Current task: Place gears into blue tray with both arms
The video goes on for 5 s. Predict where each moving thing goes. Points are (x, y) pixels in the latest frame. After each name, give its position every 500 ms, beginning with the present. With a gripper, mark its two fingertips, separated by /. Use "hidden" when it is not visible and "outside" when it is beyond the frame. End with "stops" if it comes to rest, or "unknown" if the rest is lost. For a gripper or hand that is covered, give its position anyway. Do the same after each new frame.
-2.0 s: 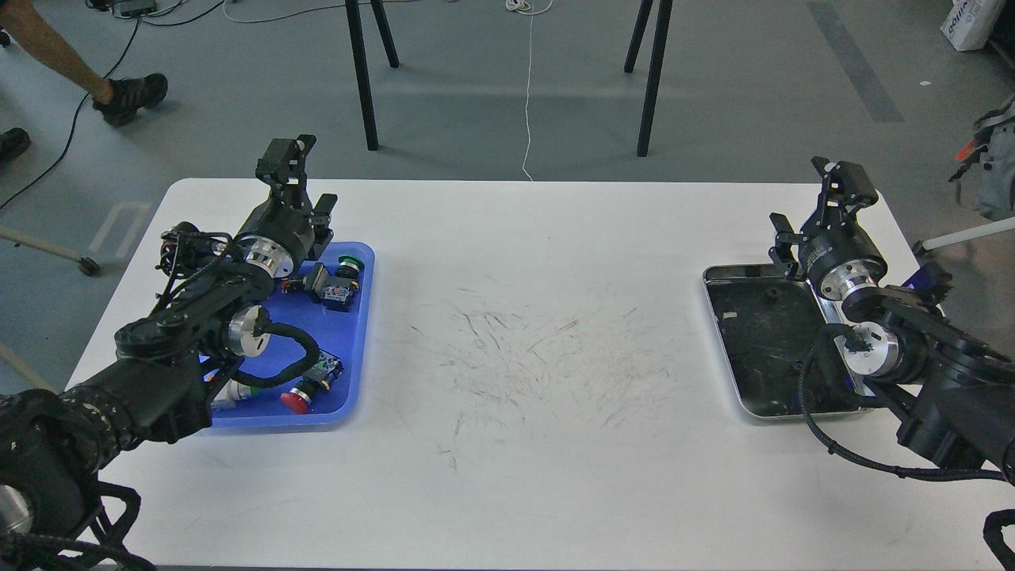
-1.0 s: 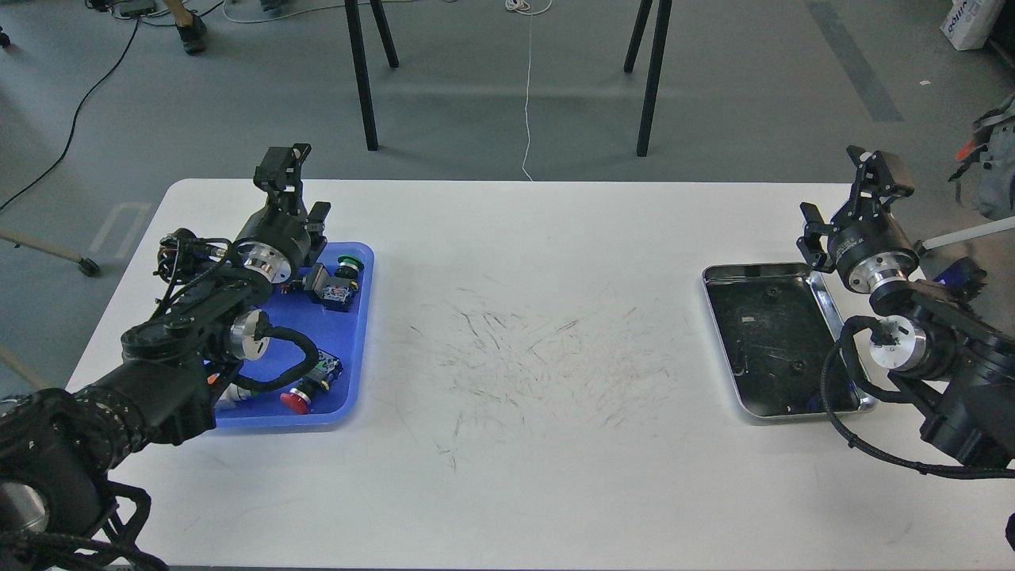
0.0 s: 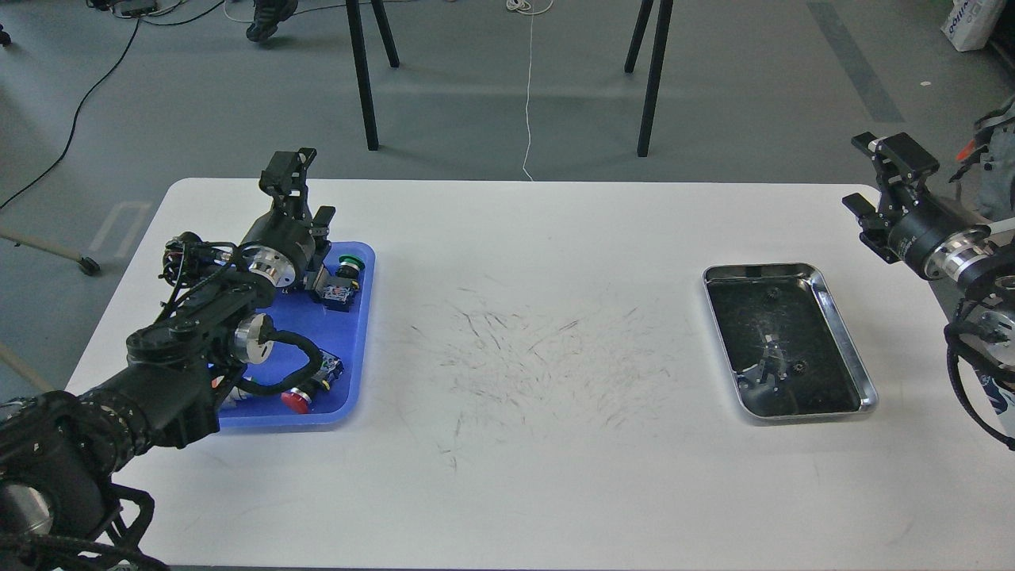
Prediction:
small black gear: (772, 292) (772, 292) (772, 292) (772, 292) (772, 292) hidden (772, 292) (772, 292) (772, 292) (770, 292) (770, 269)
robot's right gripper: (857, 139)/(845, 195) (815, 177)/(837, 218) (786, 255)/(833, 266) (797, 285)/(851, 283) (784, 270)/(838, 267) (759, 297)/(810, 289) (762, 303)/(802, 296) (758, 302)/(786, 297) (763, 303)/(774, 301) (764, 297)/(768, 296) (778, 274)/(782, 273)

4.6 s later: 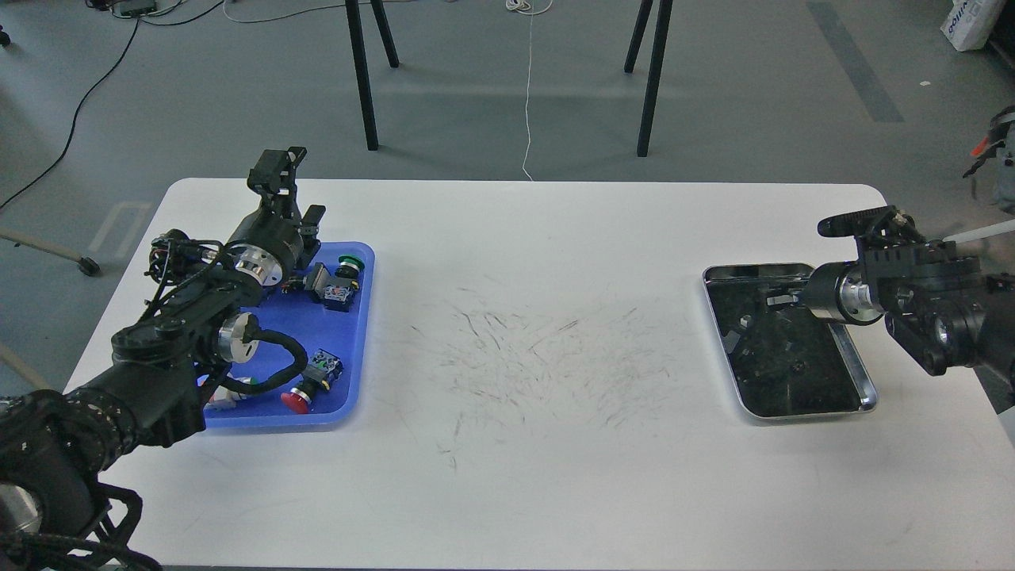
small black gear: (769, 292) (771, 262) (704, 251) (607, 262) (518, 281) (455, 288) (477, 293) (489, 323) (498, 314) (499, 293) (494, 269)
robot's right gripper: (765, 293)/(769, 292) (777, 267)/(780, 266) (706, 254)/(710, 253) (615, 268)/(618, 266) (516, 291)/(519, 289) (452, 299)/(455, 297) (483, 302)/(486, 301) (491, 331)/(494, 330) (502, 322)/(505, 321) (497, 280)/(501, 279) (496, 276)/(499, 275)

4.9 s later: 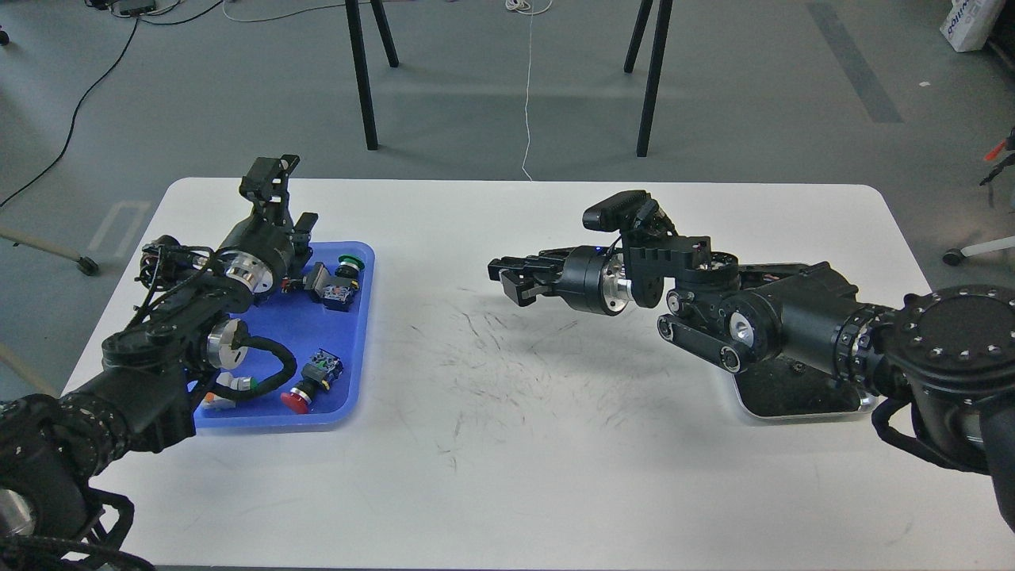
small black gear: (493, 266) (501, 293) (510, 319) (519, 333) (522, 339) (522, 339) (522, 339) (522, 339) (522, 339) hidden hidden
robot's left gripper: (290, 161)/(307, 213) (292, 161)/(309, 213) (295, 162)/(312, 214) (295, 161)/(311, 213) (295, 161)/(312, 213) (293, 160)/(309, 212) (294, 159)/(309, 211) (357, 165)/(345, 210) (480, 247)/(437, 251) (542, 324)/(506, 282) (545, 344)/(517, 299)
robot's right gripper: (496, 272)/(498, 271) (506, 303)/(509, 301) (512, 331)/(515, 328) (522, 344)/(527, 339) (520, 355)/(532, 340) (508, 349)/(541, 316) (544, 167)/(584, 169) outside/(635, 21) outside outside outside

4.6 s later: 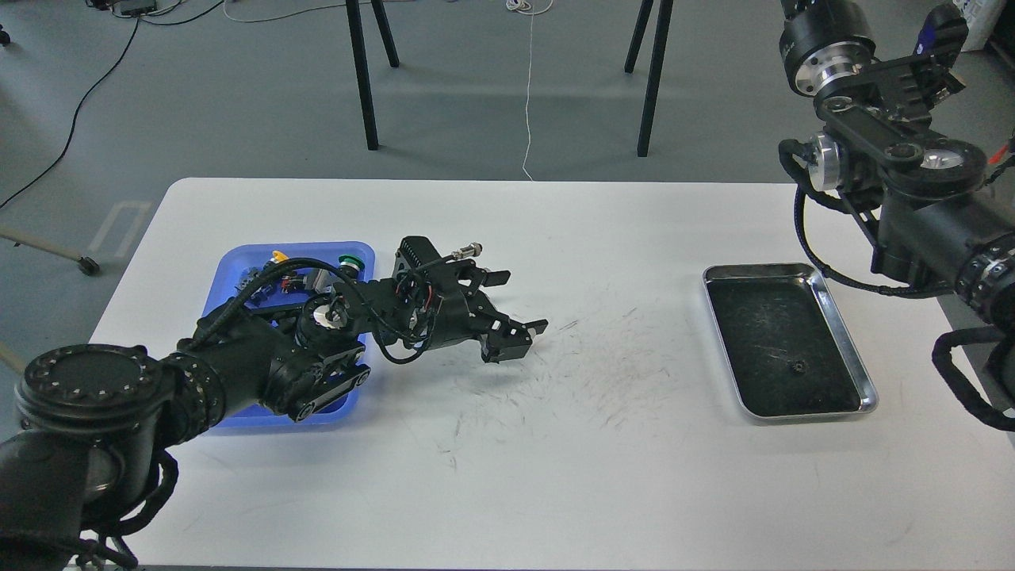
small black gear: hidden hidden hidden (522, 339) (522, 339) (526, 328) (532, 309) (531, 291) (462, 270) (404, 264) (385, 270)
robot's left gripper: (543, 326)/(510, 281) (550, 346)/(524, 303) (536, 343)/(517, 310) (534, 346)/(518, 318) (532, 345)/(520, 325) (531, 341)/(524, 329) (538, 331)/(531, 320) (549, 300)/(542, 287) (464, 273)/(457, 261) (413, 269)/(405, 257) (396, 273)/(388, 261)
robot's right gripper: outside outside outside outside outside outside outside outside/(790, 29) outside/(777, 45) (736, 27)/(737, 83) (692, 92)/(689, 146)

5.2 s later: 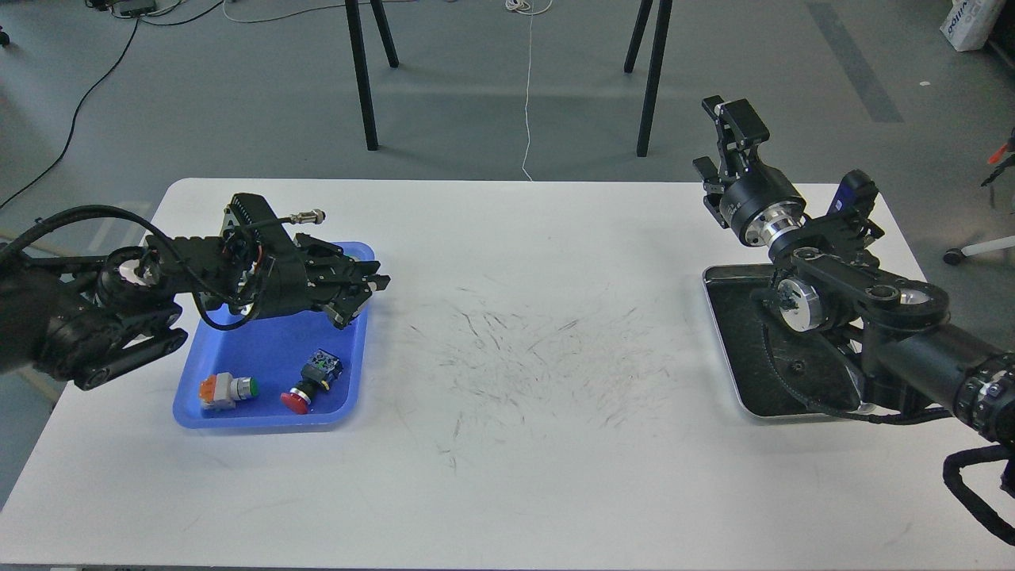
small black gear: (377, 278) (352, 282) (324, 306) (296, 318) (273, 328) (263, 338) stops
robot's left gripper: (386, 283)/(378, 271) (359, 288)/(351, 275) (329, 314)/(322, 301) (305, 326)/(298, 313) (282, 333)/(275, 319) (270, 342)/(262, 324) (265, 339)/(247, 303) (283, 255)/(253, 218) (351, 163)/(308, 144) (392, 57)/(364, 93) (384, 77)/(385, 133)
robot's right gripper: (706, 102)/(696, 157) (716, 122)/(703, 176) (717, 122)/(704, 176) (727, 118)/(713, 172) (737, 117)/(723, 172) (742, 122)/(728, 176) (742, 124)/(728, 178) (742, 129)/(729, 182) (752, 146)/(740, 198) (759, 162)/(747, 214) (715, 211)/(729, 251)

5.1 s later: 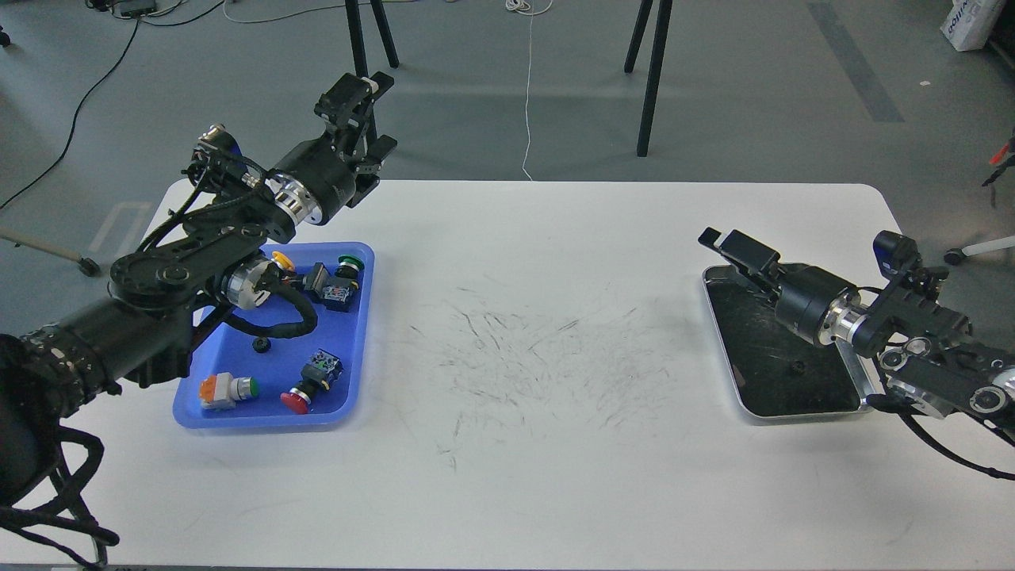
robot's left gripper: (383, 80)/(386, 137) (382, 109)/(384, 163) (381, 127)/(383, 180) (391, 139)/(393, 191) (391, 140)/(393, 192) (391, 141)/(392, 193) (390, 141)/(391, 193) (384, 138)/(385, 190) (381, 134)/(381, 186) stops
robot's right gripper: (703, 236)/(725, 268) (720, 348)/(761, 334) (756, 367)/(798, 339) (777, 319)/(824, 306) (763, 363)/(806, 338) (757, 377)/(794, 345) (774, 371)/(807, 339) (781, 374)/(806, 349) (787, 373)/(806, 355) (804, 360)/(819, 347) (804, 366)/(815, 356)

